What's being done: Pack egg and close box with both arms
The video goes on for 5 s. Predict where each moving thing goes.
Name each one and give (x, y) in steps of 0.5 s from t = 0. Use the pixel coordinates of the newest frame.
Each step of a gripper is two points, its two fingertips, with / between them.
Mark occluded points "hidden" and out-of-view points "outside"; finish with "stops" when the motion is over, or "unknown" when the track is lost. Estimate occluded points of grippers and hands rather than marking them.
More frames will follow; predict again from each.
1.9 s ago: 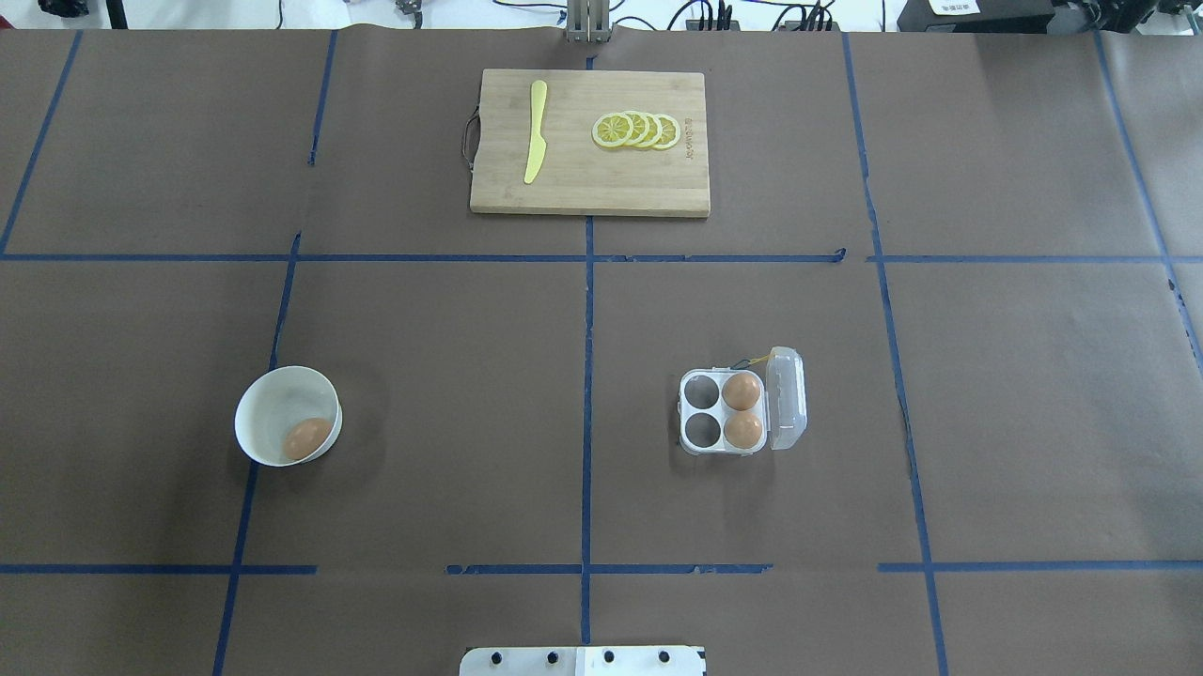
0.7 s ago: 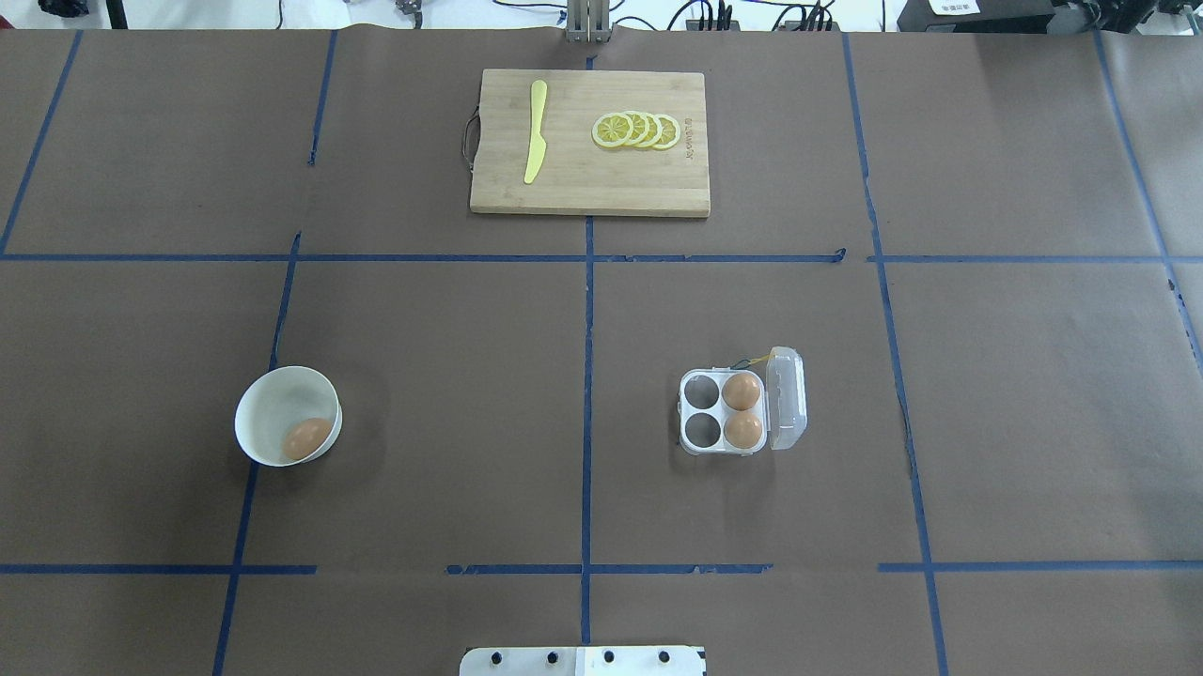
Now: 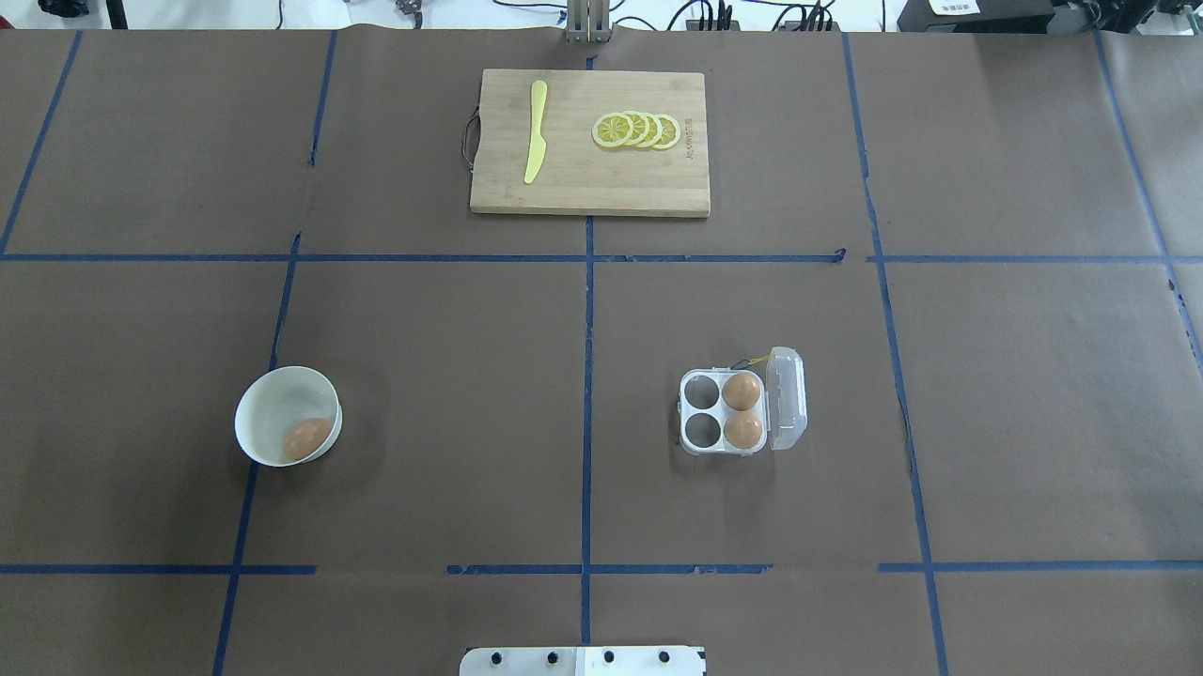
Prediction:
robot's left gripper: outside outside outside outside (75, 315)/(118, 345) (213, 383)/(245, 426) (270, 416)/(294, 461) (282, 402)/(302, 444) (293, 400)/(312, 439) stops

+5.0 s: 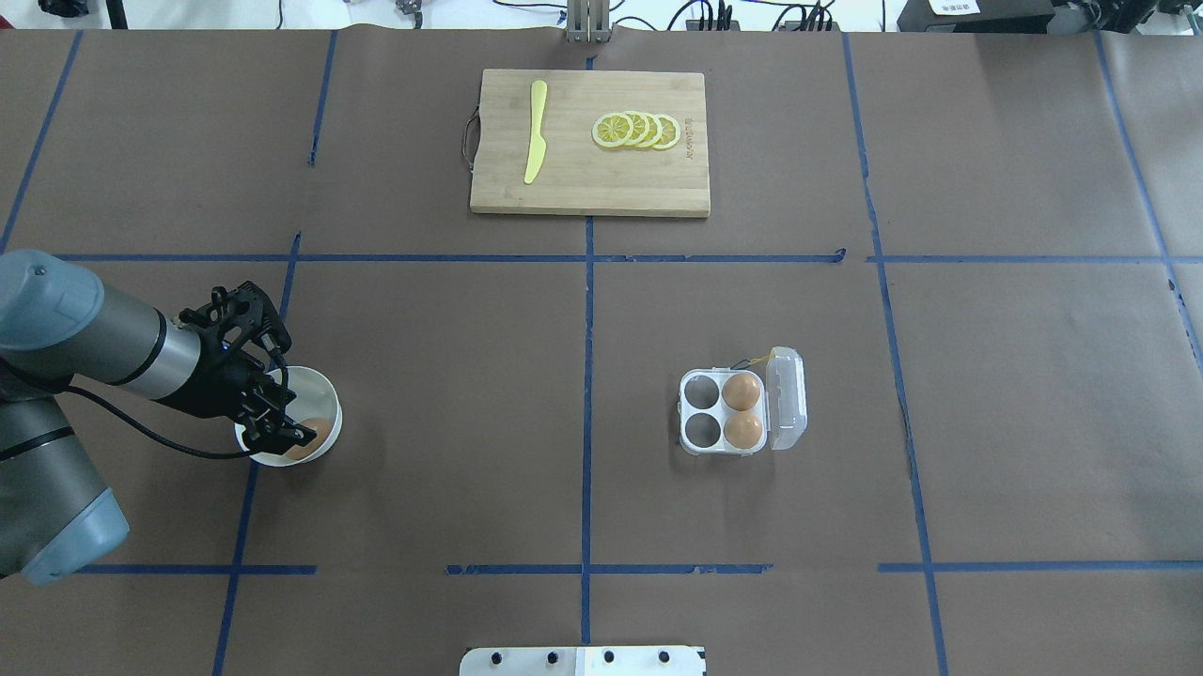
brown egg: (306, 438) (306, 438) (307, 437) (310, 434) (311, 431) (310, 424) (364, 419) (476, 421) (588, 422) (668, 421) (706, 420)
robot's left gripper: (293, 402)/(311, 439) (291, 403)/(309, 439) (292, 408)/(311, 443) (293, 412)/(313, 448) (296, 420)/(314, 454) (298, 424)/(312, 449) (287, 390)/(305, 416) (377, 350)/(408, 364) (543, 402)/(578, 404) (673, 413)/(709, 406) (690, 415)/(726, 408)

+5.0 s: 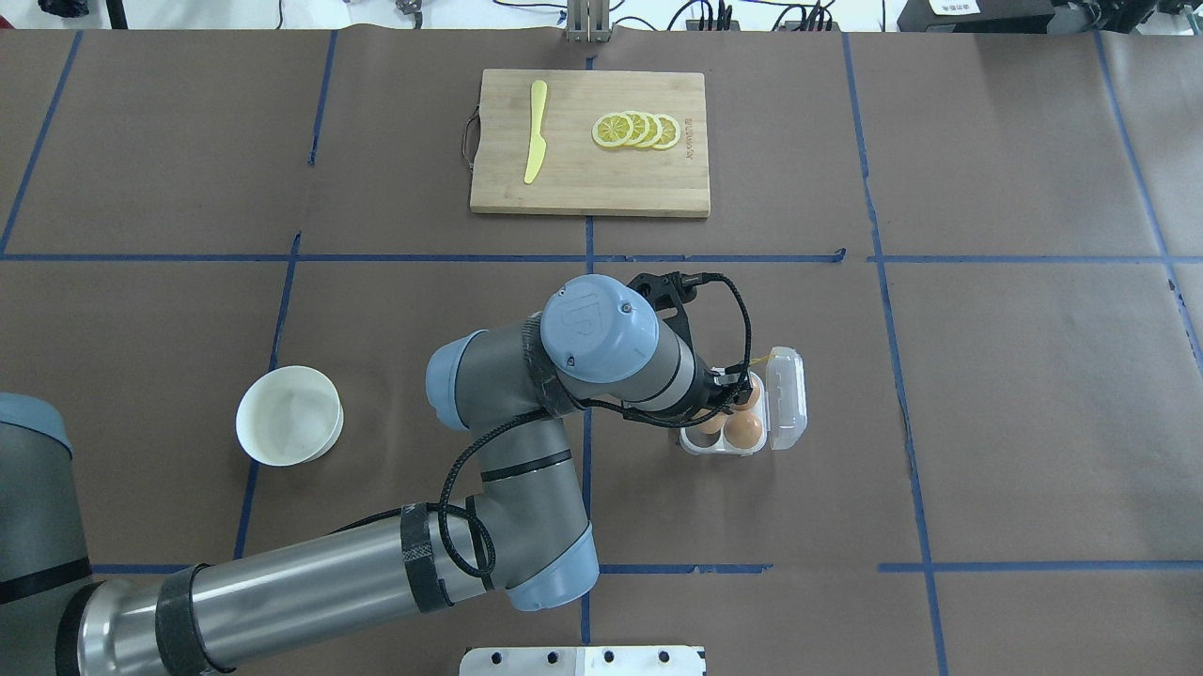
robot's left gripper: (689, 415)/(725, 407) (686, 417)/(731, 408) (661, 399)/(732, 384) (523, 334)/(595, 333) (351, 245)/(421, 260) (149, 204)/(219, 237) outside/(38, 236) outside outside outside outside
robot's right gripper: outside outside outside (1094, 345)/(1155, 340) (830, 379)/(892, 383) (667, 368)/(736, 380) (698, 321)/(772, 341) (895, 256)/(969, 276) (1144, 261)/outside outside outside

